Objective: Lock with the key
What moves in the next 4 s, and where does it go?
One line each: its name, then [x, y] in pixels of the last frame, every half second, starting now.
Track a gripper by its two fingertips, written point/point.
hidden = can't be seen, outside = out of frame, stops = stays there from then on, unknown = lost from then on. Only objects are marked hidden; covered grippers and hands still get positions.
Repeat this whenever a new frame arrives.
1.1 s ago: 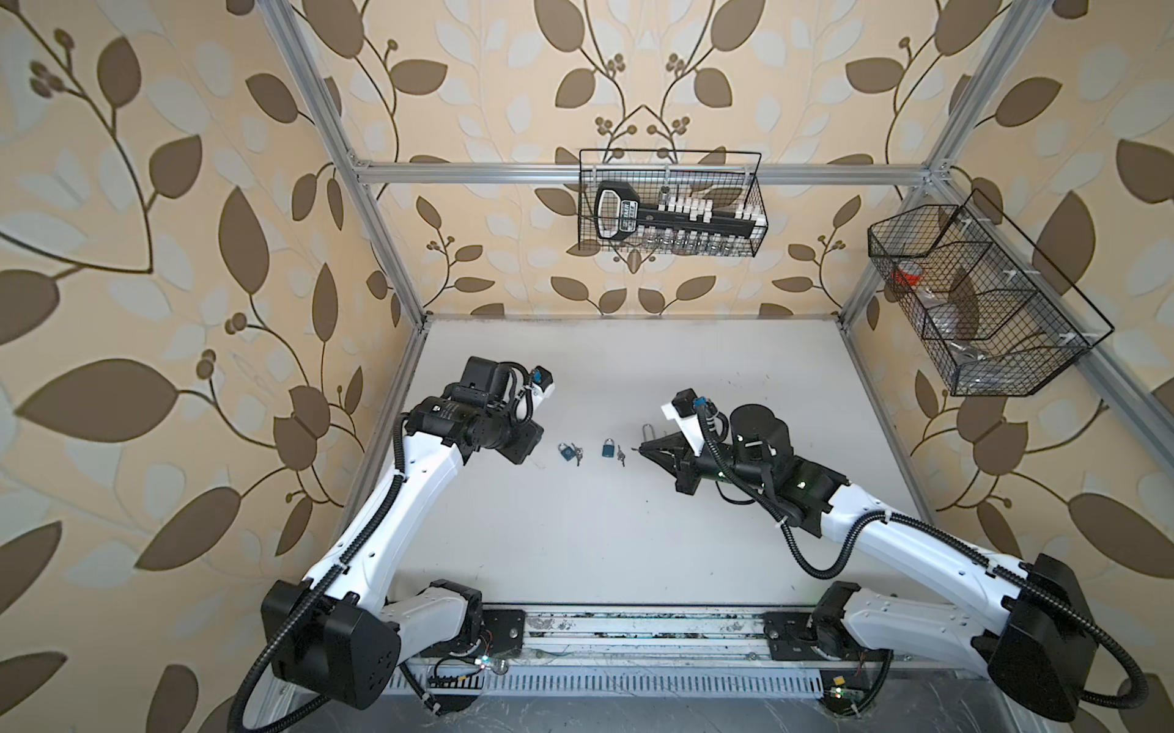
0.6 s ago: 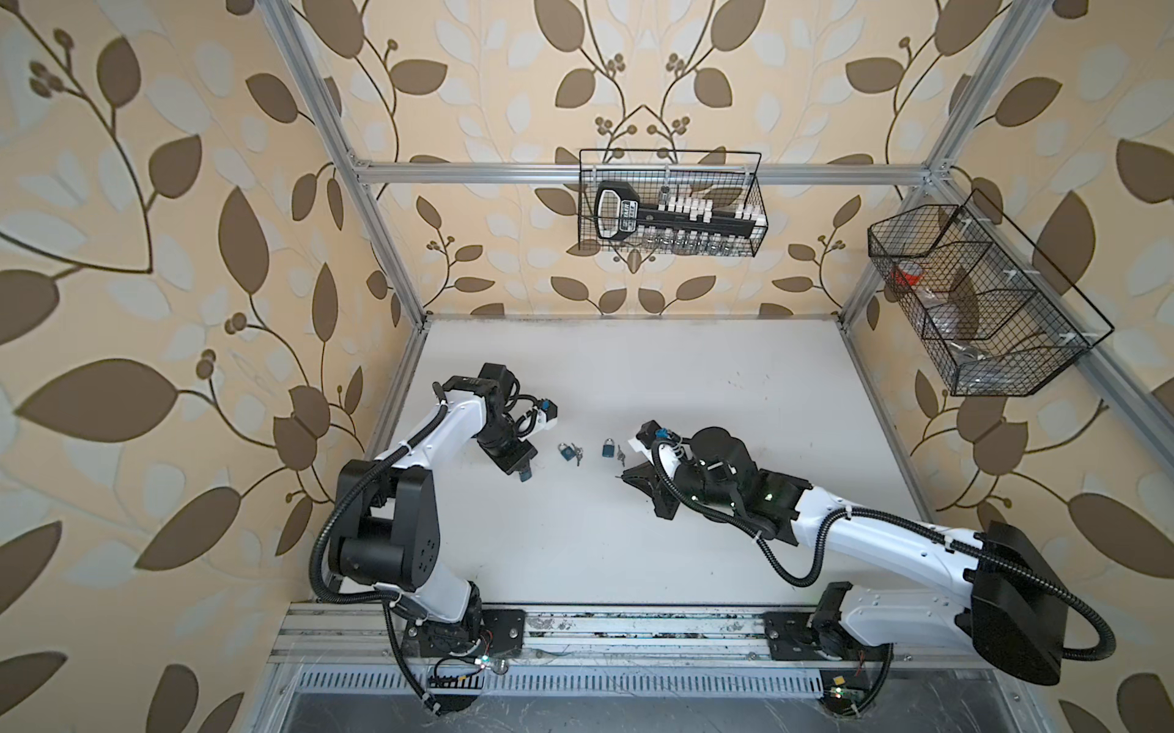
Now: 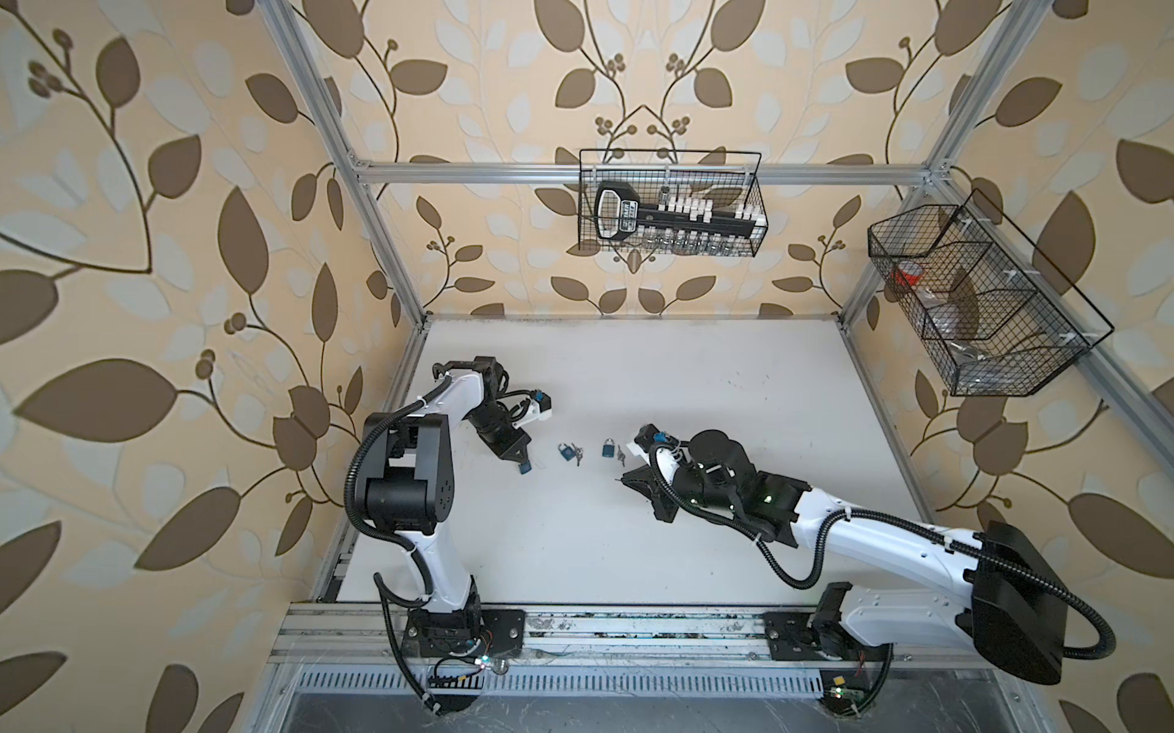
small silver key: [620, 480] [622, 484] hidden hidden hidden hidden [539, 465] stops
robot's left gripper: [525, 460]/[526, 461] [522, 456]/[531, 465] [504, 388]/[537, 409] [459, 404]/[504, 390] [434, 416]/[480, 395] [435, 421]/[482, 400] [464, 416]/[509, 399] [448, 442]/[496, 430] [460, 445]/[504, 439]
robot's right gripper: [623, 480]/[624, 479] [627, 484]/[627, 483] [610, 489]/[611, 488] [545, 480]/[546, 479] [539, 463]/[539, 462] [538, 466]/[549, 457] [621, 418]/[655, 404] [763, 410]/[812, 419] [774, 413]/[822, 420]

